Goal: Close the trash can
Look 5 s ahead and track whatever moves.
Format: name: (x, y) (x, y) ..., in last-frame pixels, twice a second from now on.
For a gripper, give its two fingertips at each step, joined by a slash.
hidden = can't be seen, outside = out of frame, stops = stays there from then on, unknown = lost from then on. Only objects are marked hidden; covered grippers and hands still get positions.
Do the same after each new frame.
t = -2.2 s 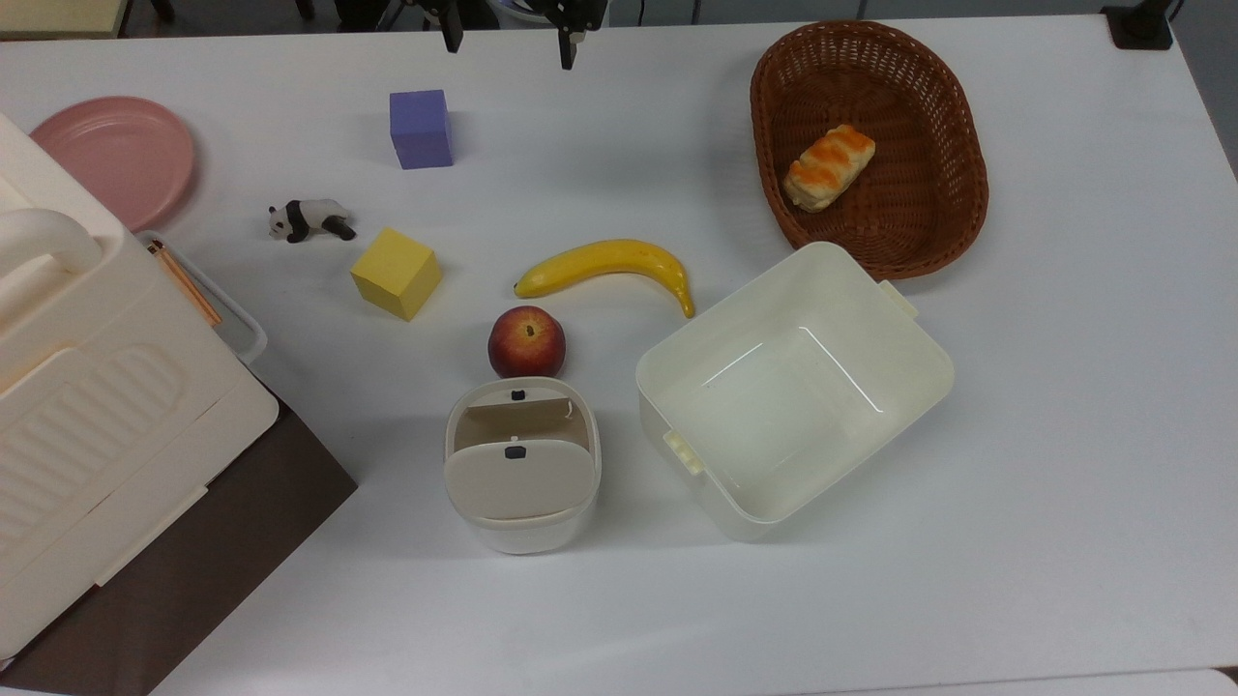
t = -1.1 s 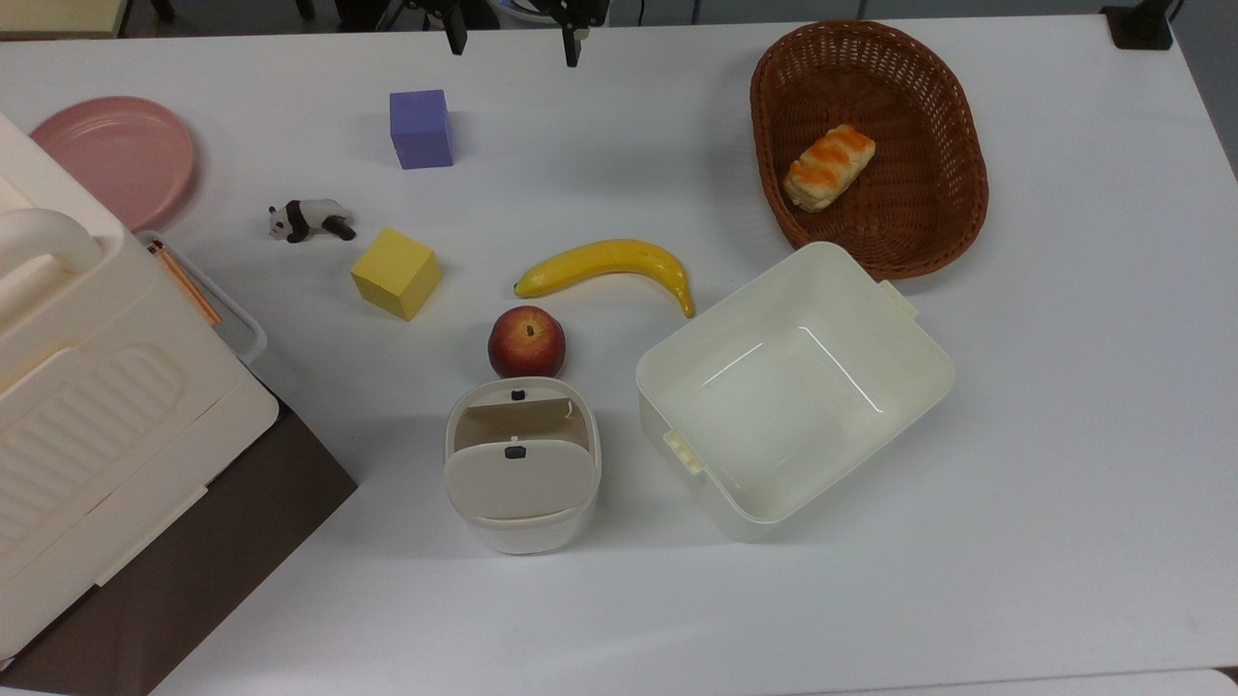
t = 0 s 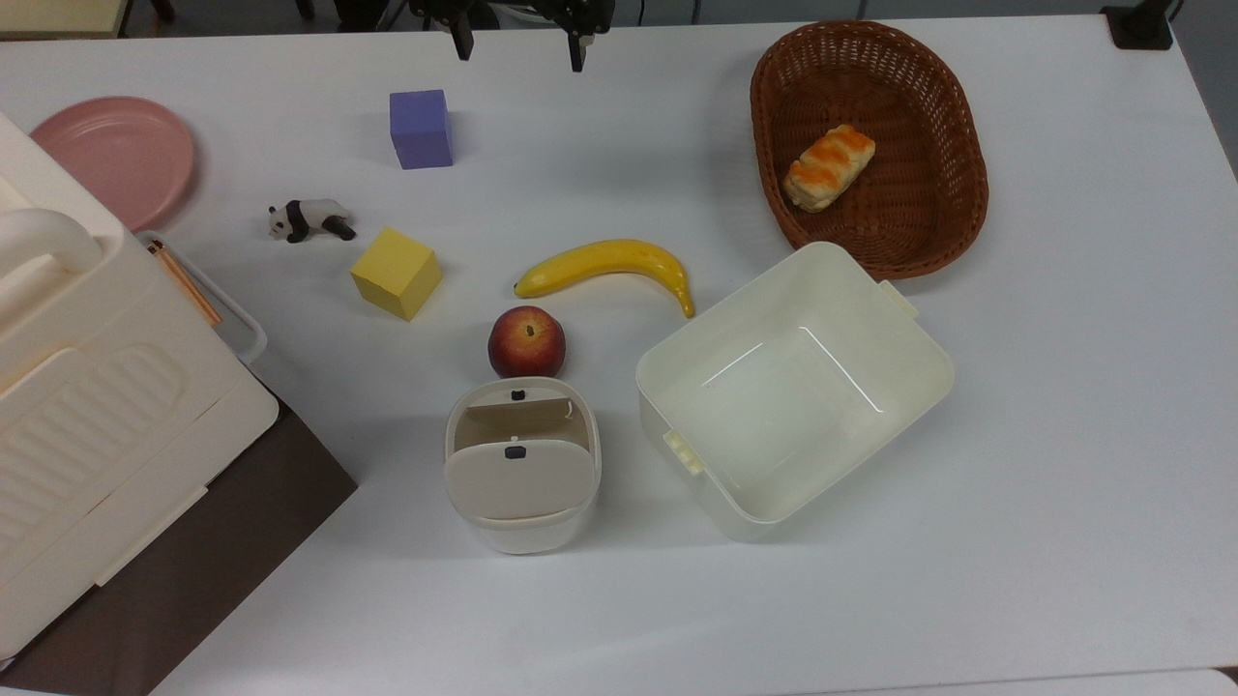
gripper: (472, 57)/(574, 69) (473, 58)/(575, 69) (515, 74)/(538, 77) (526, 76)/(527, 76) (526, 87)/(527, 87) (499, 282)/(500, 282) (492, 410)/(494, 411) (499, 469)/(500, 469) (522, 491)/(523, 491) (534, 488)/(535, 488) (529, 458)/(530, 458)

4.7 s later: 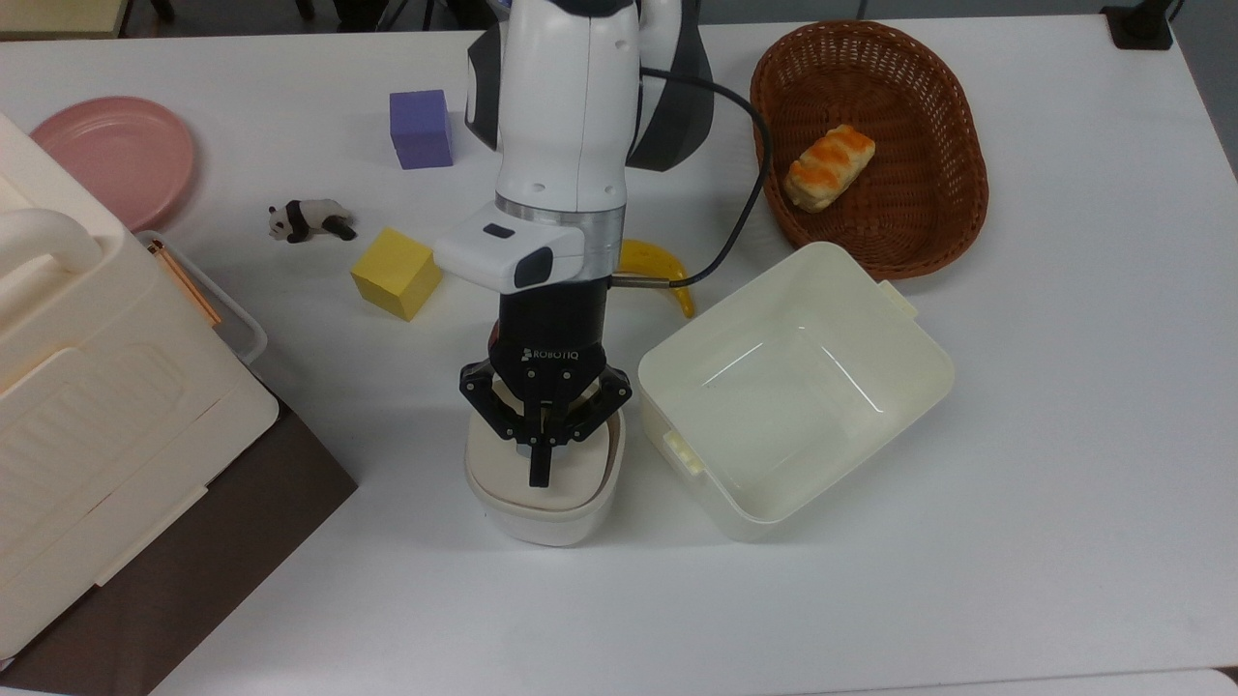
gripper: (536, 484)/(537, 484) (528, 449)/(529, 449) (526, 427)/(528, 427) (531, 410)/(532, 410) (538, 409)/(539, 409) (539, 407)/(540, 407) (540, 404)/(541, 404) (511, 398)/(547, 403) (459, 289)/(511, 300) (455, 118)/(562, 148) (437, 48)/(543, 73)

